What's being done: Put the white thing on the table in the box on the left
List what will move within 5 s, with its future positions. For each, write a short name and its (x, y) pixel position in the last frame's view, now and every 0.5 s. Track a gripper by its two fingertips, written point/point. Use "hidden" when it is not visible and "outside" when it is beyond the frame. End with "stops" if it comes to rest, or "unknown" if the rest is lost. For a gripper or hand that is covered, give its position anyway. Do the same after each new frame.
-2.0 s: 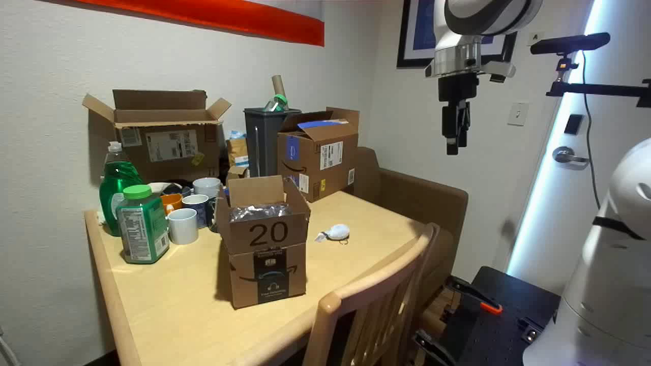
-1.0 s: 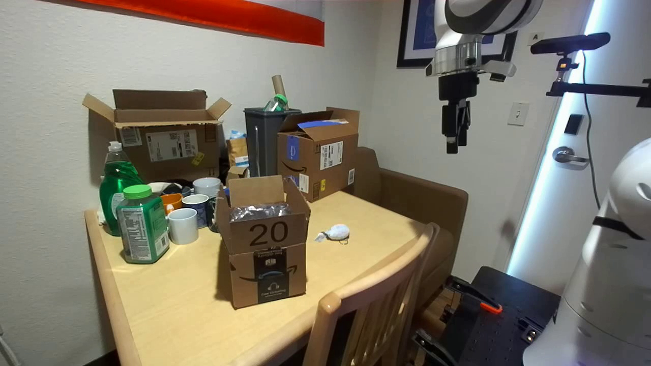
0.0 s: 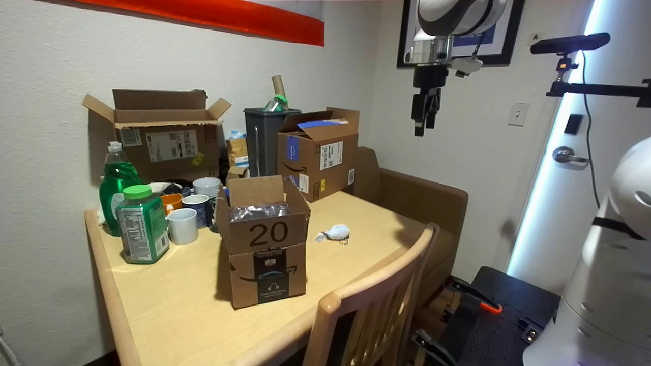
gripper: (429, 128)/(419, 136) (409, 131)/(402, 137) (392, 137)/(386, 143) (386, 144)/(380, 150) (379, 154)/(373, 162) (375, 165)/(368, 173) (369, 177)/(364, 187) (364, 188)/(359, 199) (364, 191)/(361, 201) (360, 196)/(361, 208) (353, 205)/(354, 217)

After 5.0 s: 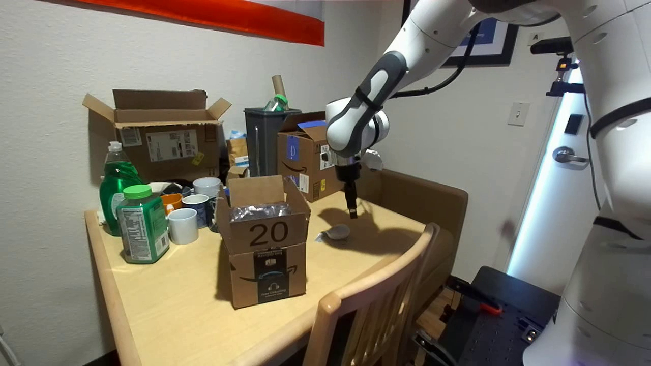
small white plush keychain: (338, 233) (338, 233) (338, 233) (338, 233) (338, 233) (338, 233) (337, 232) (337, 229) (337, 226) (338, 221) (338, 207)
gripper: (353, 205)/(354, 217) (352, 212)/(354, 224) (348, 215)/(350, 228) (344, 218)/(346, 231) (343, 218)/(347, 232) (337, 217)/(343, 231) (332, 219)/(340, 234) (337, 228)/(340, 236) (337, 229)/(339, 232) (339, 223)/(340, 226) (340, 213)/(342, 217)

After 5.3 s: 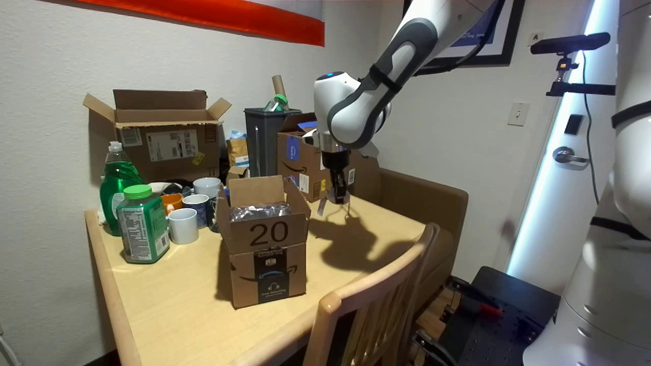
small white plush keychain: (338, 196) (332, 181) (317, 162) (298, 147) (279, 155) (272, 168) (270, 180) (268, 192) (267, 201) (267, 205) (267, 210)
gripper: (338, 199)/(339, 203) (332, 184)/(333, 187) (318, 164)/(318, 168) (300, 151)/(299, 154) (282, 160)/(281, 164) (276, 170)/(275, 174) (268, 181)/(267, 185) (261, 193)/(260, 196) (276, 207)/(275, 211) (282, 219)/(280, 225) (282, 204)/(276, 220)

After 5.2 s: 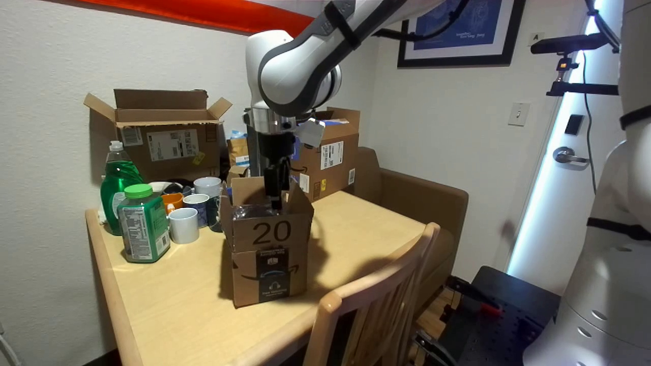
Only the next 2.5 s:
gripper: (284, 190)/(277, 207) (295, 157)/(288, 174) (317, 128)/(307, 141) (339, 116)/(325, 121) (347, 114)/(333, 117) (359, 120)/(344, 123)

